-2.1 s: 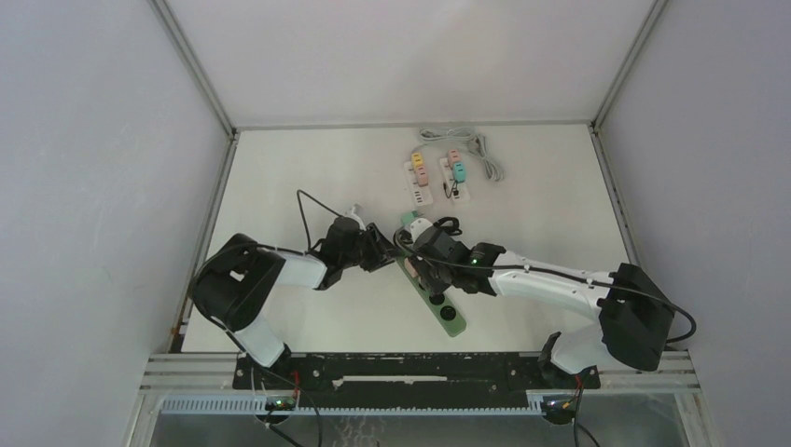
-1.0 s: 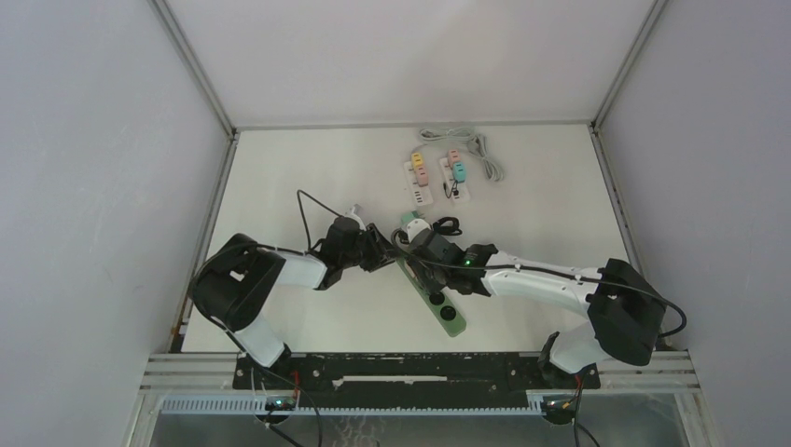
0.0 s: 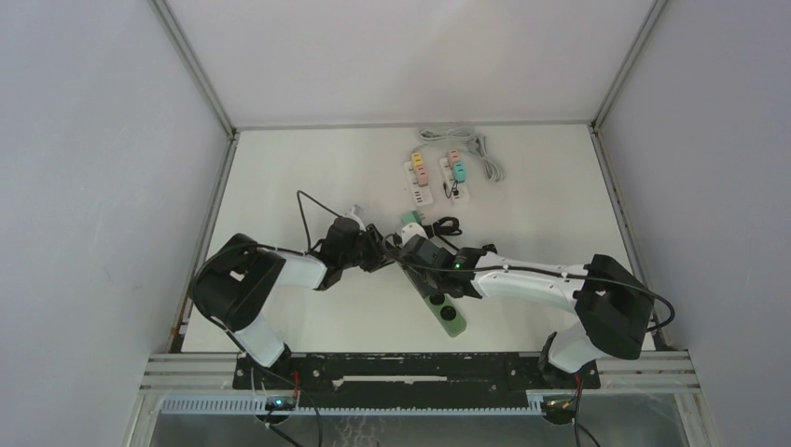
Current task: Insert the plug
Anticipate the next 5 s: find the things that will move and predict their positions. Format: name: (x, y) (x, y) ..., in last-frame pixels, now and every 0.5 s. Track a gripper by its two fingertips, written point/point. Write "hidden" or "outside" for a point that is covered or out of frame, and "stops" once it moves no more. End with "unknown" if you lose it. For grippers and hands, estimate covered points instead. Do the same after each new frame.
robot's left gripper: (395, 258)/(402, 253) (395, 258)/(402, 253) (395, 257)/(402, 253) (394, 258)/(401, 253) (394, 258)/(401, 253) (394, 258)/(402, 253) (394, 258)/(402, 253) (394, 258)/(402, 253) (394, 258)/(402, 253) (387, 255)/(398, 249) (369, 223)/(391, 221)
robot's right gripper: (422, 285)/(430, 279) (419, 284)/(427, 278) (421, 286)/(429, 280) (421, 289)/(428, 282) (421, 290)/(429, 284) (420, 287)/(428, 281) (414, 297)/(434, 280) (416, 282)/(431, 269) (418, 281)/(424, 276) (420, 283)/(428, 276) (422, 269)/(452, 249)

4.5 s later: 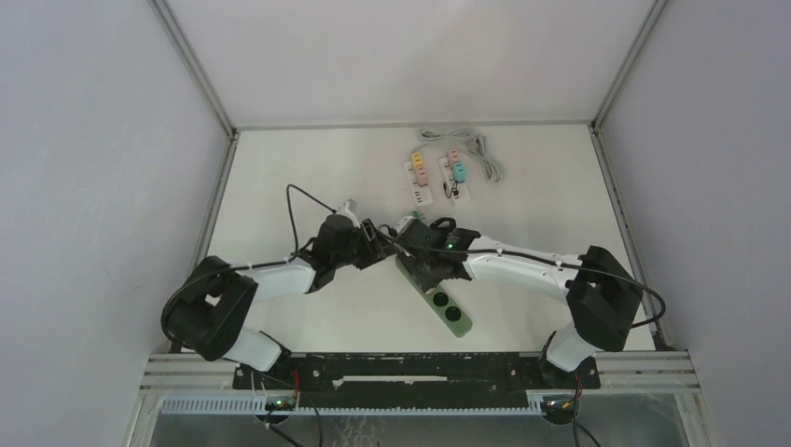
green plug adapter: (412, 220) (412, 220) (412, 220) (411, 219) (409, 219) (393, 224) (377, 229) (371, 227) (367, 225) hidden hidden
robot's left gripper: (385, 255)/(397, 249) (368, 219)/(390, 218) (380, 205)/(405, 212) (396, 205)/(419, 215) (401, 211)/(422, 221) (380, 218)/(399, 221) (363, 227)/(387, 228) (346, 234)/(370, 231) (344, 227)/(370, 219) (353, 229)/(378, 221) (353, 228)/(374, 223)
robot's right gripper: (420, 284)/(430, 275) (425, 268)/(456, 250) (448, 267)/(480, 254) (451, 271)/(482, 258) (448, 273)/(478, 260) (445, 274)/(475, 260) stops

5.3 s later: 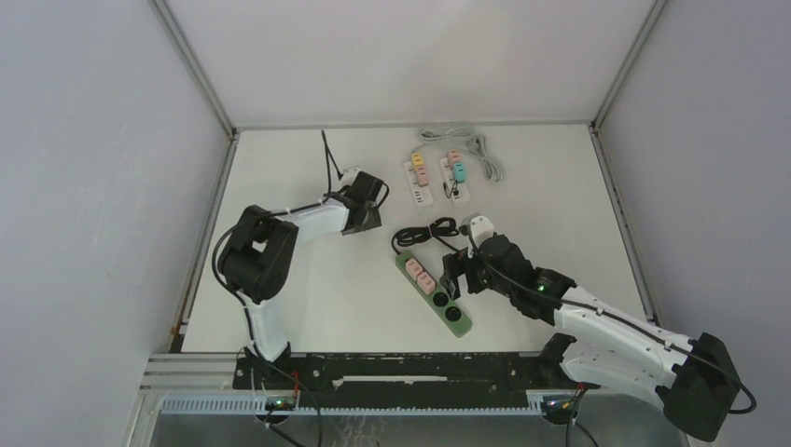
green plug adapter: hidden hidden (373, 225) (381, 229) (396, 238) (408, 248) (412, 254) (415, 261) (432, 279) (441, 289) hidden
robot's left gripper: (353, 227)/(371, 222) (353, 227)/(367, 224) (355, 228)/(370, 228) (370, 225)/(384, 233) (391, 237)/(402, 251) (407, 243)/(416, 260) (410, 246)/(418, 264) (408, 241)/(419, 262) (362, 230)/(393, 246) (361, 241)/(386, 240) (380, 256)/(394, 248)
robot's right gripper: (441, 280)/(470, 264) (440, 286)/(468, 270) (432, 282)/(461, 267) (435, 269)/(465, 258) (418, 254)/(446, 245) (402, 252)/(425, 246) (404, 255)/(415, 251) (412, 254)/(418, 252) (435, 270)/(442, 265) (441, 297)/(448, 291) (438, 299)/(445, 293)

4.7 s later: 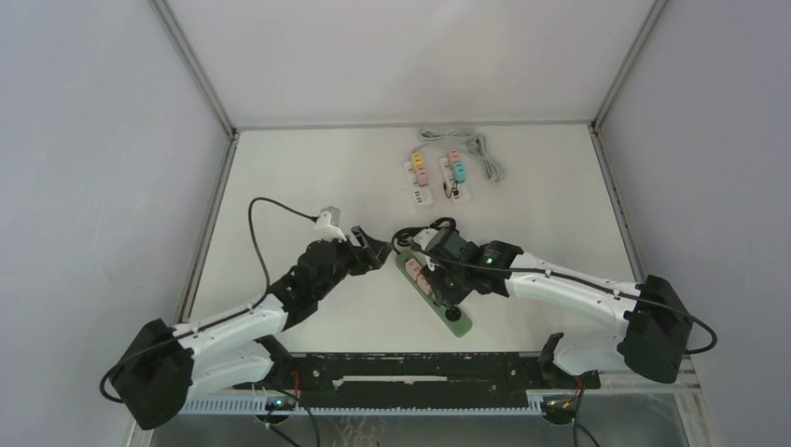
robot's left gripper: (371, 248)/(390, 243) (387, 263)/(398, 255) (393, 267)/(401, 261) stops
robot's right gripper: (440, 300)/(446, 294) (440, 300)/(447, 293) (439, 299)/(446, 292) (437, 300)/(443, 293) (435, 300)/(442, 293) (434, 301)/(441, 295) (434, 302)/(441, 296) (434, 302)/(442, 297) (435, 304)/(442, 298) (433, 303)/(441, 297) (424, 308)/(444, 291)

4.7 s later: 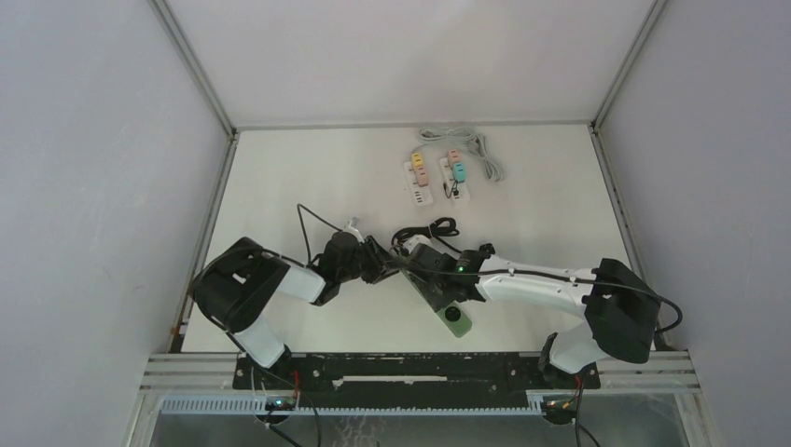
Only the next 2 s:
robot's left gripper: (399, 268)/(404, 263) (393, 267)/(403, 260) (348, 249)/(371, 239) (248, 236)/(281, 224) (231, 245)/(270, 232)
robot's right gripper: (432, 303)/(441, 295) (425, 290)/(450, 273) (466, 261)/(502, 250) (517, 247)/(557, 245) (544, 249)/(584, 254)

